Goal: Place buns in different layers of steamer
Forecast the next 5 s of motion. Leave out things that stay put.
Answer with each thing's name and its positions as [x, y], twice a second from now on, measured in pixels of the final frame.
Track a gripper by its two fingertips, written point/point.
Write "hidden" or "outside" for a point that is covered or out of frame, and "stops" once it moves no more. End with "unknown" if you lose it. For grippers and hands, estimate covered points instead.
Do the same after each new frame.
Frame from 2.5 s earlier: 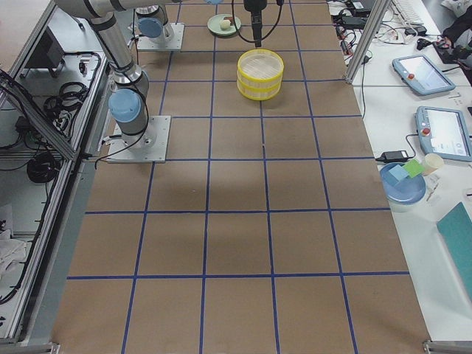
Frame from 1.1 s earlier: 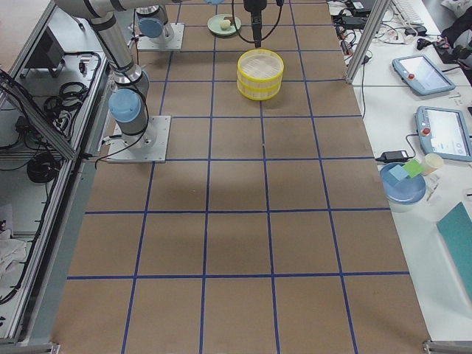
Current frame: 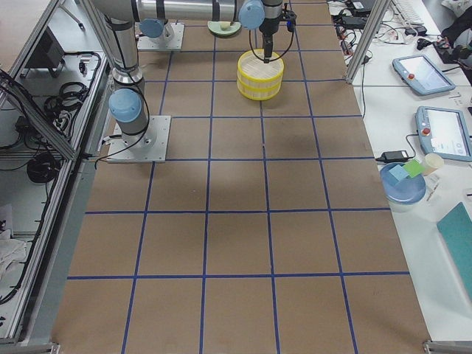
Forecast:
yellow upper steamer layer: [260, 69] [260, 69] [260, 69] [260, 68] [261, 68] [262, 74] [264, 82] [263, 97] stops
white bun: [225, 24] hidden hidden hidden hidden hidden [225, 24] [227, 23] [235, 18] [246, 20] [252, 23]
robot's left gripper: outside outside outside/[237, 7] [232, 11]/[233, 20] [228, 20]/[230, 29] [225, 19]/[226, 27] [223, 22]/[225, 29] [224, 25]/[224, 26] [232, 19]/[232, 20] [245, 19]/[245, 19] [257, 32]/[257, 32]
robot's right gripper: [265, 50]/[266, 63] [265, 70]/[266, 83] [262, 76]/[263, 88] [262, 83]/[262, 87] [263, 83]/[263, 84] [264, 80]/[264, 81] [271, 96]/[271, 98] [272, 112]/[273, 113] stops

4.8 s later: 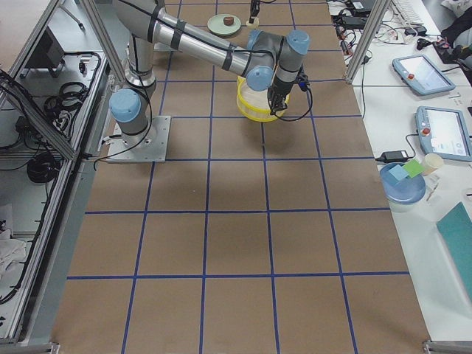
yellow upper steamer layer: [263, 100] [262, 100] [262, 99] [263, 98] [264, 97] [266, 81] [265, 73] [263, 70] stops
robot's left gripper: [251, 25]/[251, 25] [260, 38]/[260, 39] [256, 54]/[257, 54] [259, 60]/[260, 61] [262, 54]/[263, 57] [262, 36]/[264, 44] [255, 17]/[258, 25] [243, 10]/[246, 17] [232, 12]/[235, 19] [230, 14]/[234, 21] [229, 18]/[232, 25]
robot's right gripper: [272, 113]/[273, 115] [271, 114]/[271, 115] [271, 114]/[271, 115] [271, 113]/[271, 115] [271, 111]/[271, 113] [270, 95]/[270, 96] [265, 79]/[265, 80] stops

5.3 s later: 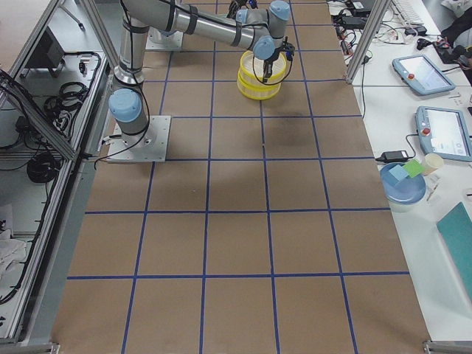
brown bun: hidden hidden hidden hidden hidden hidden [260, 34] [259, 49] [257, 63] [254, 60] [253, 59]
robot's left gripper: [227, 21]/[229, 25] [228, 20]/[228, 21] [234, 15]/[234, 16] [237, 13]/[238, 13] [243, 14]/[243, 15] [251, 21]/[251, 22] [258, 32]/[259, 32] [259, 41]/[260, 41] [259, 43]/[265, 45] [261, 31]/[268, 36] [261, 9]/[264, 17]
robot's right gripper: [265, 82]/[265, 83] [264, 82]/[264, 83] [264, 82]/[264, 83] [263, 83]/[263, 84] [262, 79]/[263, 86] [260, 58]/[262, 71] [248, 33]/[249, 46] [245, 26]/[246, 39] [245, 26]/[247, 39] [248, 27]/[249, 41] [249, 27]/[250, 41]

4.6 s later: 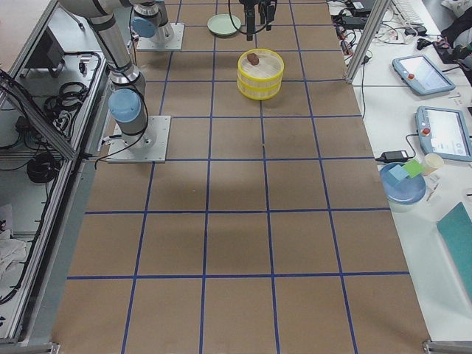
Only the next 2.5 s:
robot's left gripper: [262, 27]/[268, 32] [259, 4]/[261, 13] outside outside outside outside

